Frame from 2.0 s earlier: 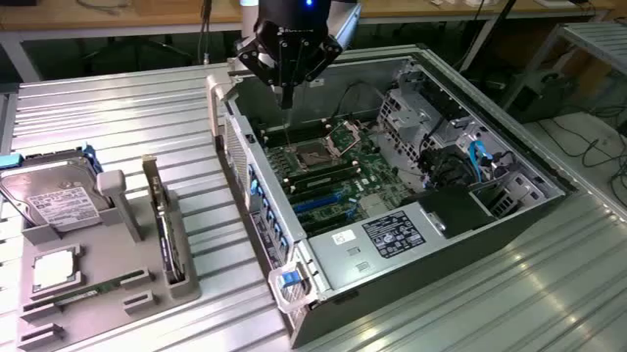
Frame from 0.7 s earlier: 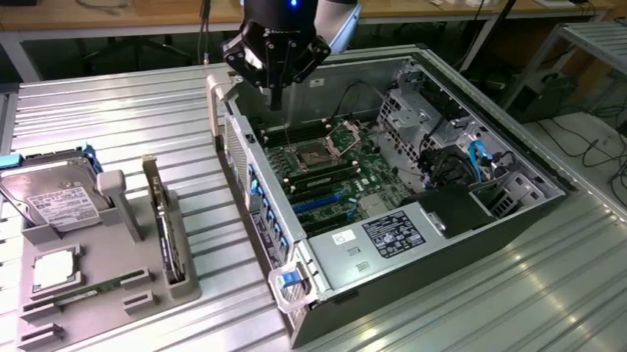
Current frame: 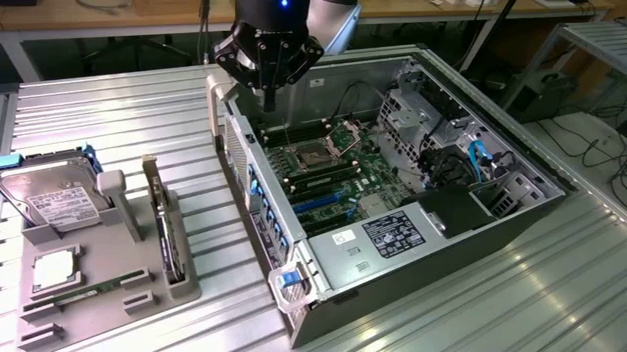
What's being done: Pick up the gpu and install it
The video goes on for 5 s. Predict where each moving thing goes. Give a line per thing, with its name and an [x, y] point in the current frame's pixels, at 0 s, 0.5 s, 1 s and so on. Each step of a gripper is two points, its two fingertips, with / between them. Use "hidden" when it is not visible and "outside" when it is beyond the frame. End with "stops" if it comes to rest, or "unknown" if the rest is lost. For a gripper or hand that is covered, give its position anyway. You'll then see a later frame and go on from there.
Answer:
gripper: [268, 108]/[268, 108] [264, 108]/[264, 108] [260, 109]/[260, 109] [256, 111]/[255, 111] [251, 112]/[250, 112] [245, 115]/[245, 115] [241, 117]/[241, 117] [237, 118]/[237, 119] [232, 121]/[232, 121] [227, 124]/[226, 124] [222, 127]/[222, 127]

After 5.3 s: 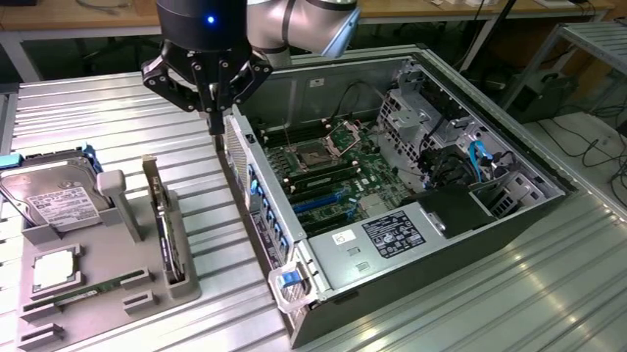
gripper: [218, 130]/[218, 130] [213, 133]/[213, 133] [208, 136]/[208, 136] [204, 139]/[203, 139] [200, 141]/[200, 141] [195, 144]/[195, 144] [190, 147]/[189, 147] [186, 149]/[185, 150] [177, 152]/[177, 152] [169, 154]/[168, 154] [163, 155]/[162, 155]

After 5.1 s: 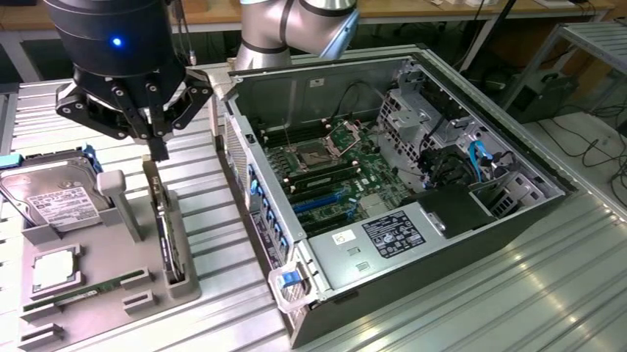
gripper: [162, 155]/[161, 156] [157, 157]/[156, 157] [153, 158]/[152, 158] [148, 160]/[148, 160] [143, 161]/[142, 161] [136, 163]/[135, 163] [129, 165]/[129, 165] stops

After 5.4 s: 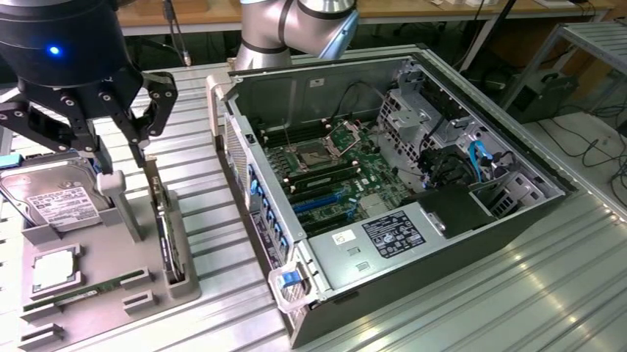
gripper: [138, 163]/[114, 168] [149, 160]/[102, 169] [149, 160]/[102, 170] [149, 161]/[102, 171] [150, 163]/[103, 173] [150, 165]/[104, 175] [151, 167]/[105, 177] [152, 169]/[106, 179] [152, 171]/[107, 181] stops

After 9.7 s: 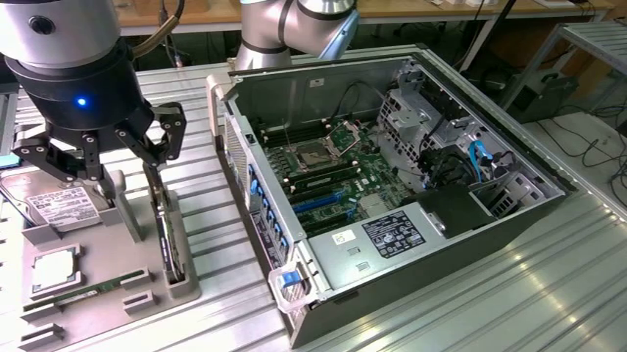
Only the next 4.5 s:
gripper: [157, 183]/[115, 193] [158, 184]/[116, 195] [160, 187]/[118, 197] [161, 188]/[119, 199] [161, 190]/[120, 200] [161, 191]/[121, 202] [162, 193]/[121, 203] stops

